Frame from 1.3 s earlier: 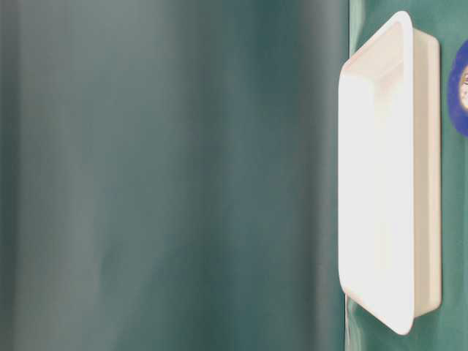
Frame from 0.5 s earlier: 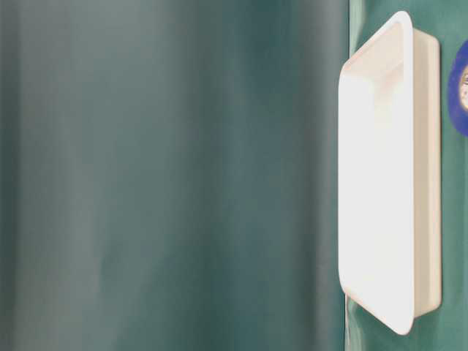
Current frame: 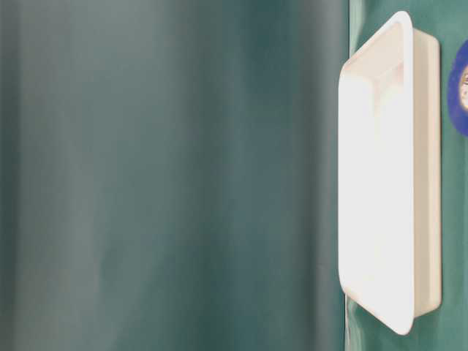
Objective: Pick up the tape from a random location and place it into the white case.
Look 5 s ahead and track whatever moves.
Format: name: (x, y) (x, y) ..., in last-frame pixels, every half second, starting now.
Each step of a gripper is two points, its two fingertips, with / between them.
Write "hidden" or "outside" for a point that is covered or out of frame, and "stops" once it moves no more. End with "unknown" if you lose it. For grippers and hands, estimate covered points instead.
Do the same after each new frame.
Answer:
left gripper: outside outside outside (77, 350)/(103, 338) (66, 345)/(99, 320) (56, 340)/(94, 301) (29, 271)/(77, 235) (5, 146)/(55, 133) (68, 104)/(110, 107) (109, 93)/(143, 104) (139, 85)/(166, 103)

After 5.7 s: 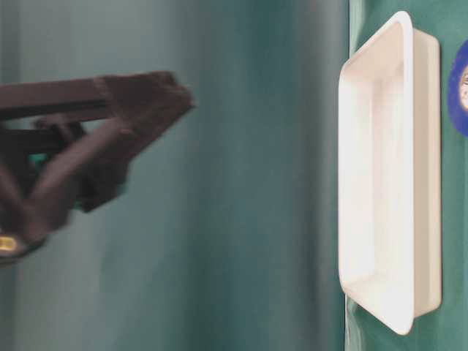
yellow tape roll: hidden hidden hidden hidden hidden hidden hidden (429, 144) (336, 140) (210, 128) (67, 161)
left gripper: (174, 78)/(191, 98) (391, 76)/(376, 92) (461, 112)/(457, 121) outside outside outside outside outside (358, 143)/(354, 146) (230, 130)/(231, 135) (101, 155)/(113, 158)

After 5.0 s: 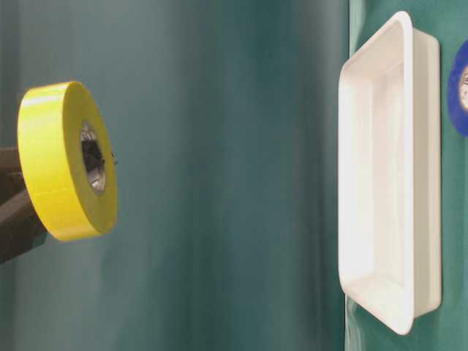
yellow tape roll: (67, 161) (70, 161) (85, 161) (113, 172) (137, 197) (161, 200) (188, 170) (229, 169) (314, 181) (355, 186) (387, 189)
left gripper: (101, 155)/(113, 158) (104, 155)/(116, 158) (115, 156)/(126, 160) (136, 169)/(144, 172) (149, 197)/(156, 197) (168, 202)/(173, 201) (196, 172)/(199, 172) (236, 171)/(239, 171) (323, 184)/(322, 184) (354, 185)/(352, 185) (375, 184)/(371, 182)

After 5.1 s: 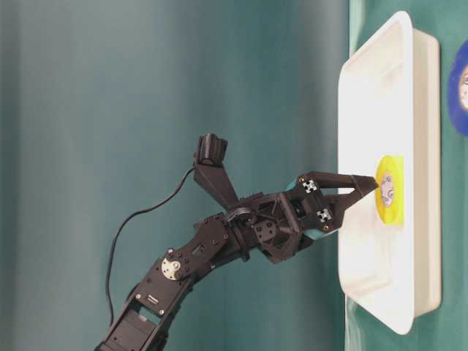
left gripper: (378, 184)/(374, 182) (335, 184)/(330, 184) (281, 183)/(275, 188) (215, 183)/(211, 193) (205, 190)/(209, 195) (198, 228)/(204, 234) (159, 306)/(165, 312) outside outside outside outside

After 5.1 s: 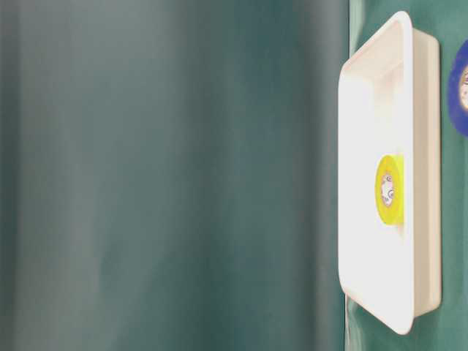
right gripper: outside (215, 56)/(205, 83) (238, 75)/(228, 99) (268, 89)/(258, 110) (297, 80)/(281, 101) (311, 73)/(293, 94) (351, 70)/(325, 89) (424, 64)/(392, 83) (467, 64)/(447, 81) (467, 76)/(466, 90) (467, 77)/(467, 89)

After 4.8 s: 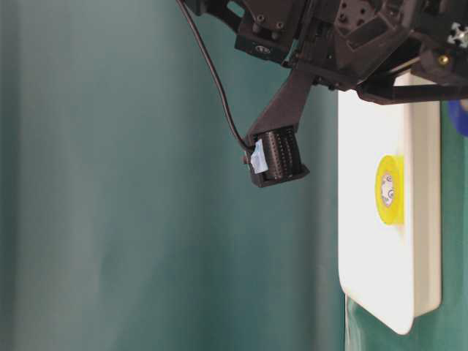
blue tape roll: (467, 88) (467, 84) (466, 79) (452, 73) (378, 79) (318, 80) (251, 71) (217, 60) (213, 57) stops
right gripper: (467, 77)/(467, 91) (467, 77)/(467, 85) (467, 76)/(467, 83) (466, 67)/(464, 75) (411, 71)/(388, 80) (344, 73)/(328, 82) (272, 66)/(260, 74) (237, 54)/(228, 64) (234, 51)/(224, 61) stops

